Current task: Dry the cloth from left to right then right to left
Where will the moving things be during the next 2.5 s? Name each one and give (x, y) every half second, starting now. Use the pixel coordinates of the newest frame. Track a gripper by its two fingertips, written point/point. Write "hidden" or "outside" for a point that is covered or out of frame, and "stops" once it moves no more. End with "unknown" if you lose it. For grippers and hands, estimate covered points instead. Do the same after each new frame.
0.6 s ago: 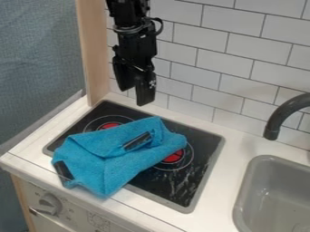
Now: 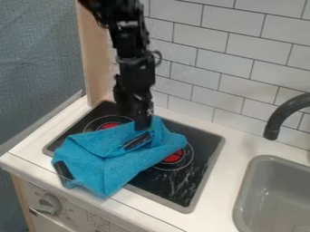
blue cloth: (114, 155) (115, 154) (128, 148) (150, 143) (171, 141) (171, 141)
black robot gripper: (125, 115)/(143, 129) (127, 135)/(144, 148) (143, 134)/(159, 149) (166, 131)/(181, 146) (187, 131)/(202, 147) (189, 124)/(205, 140)

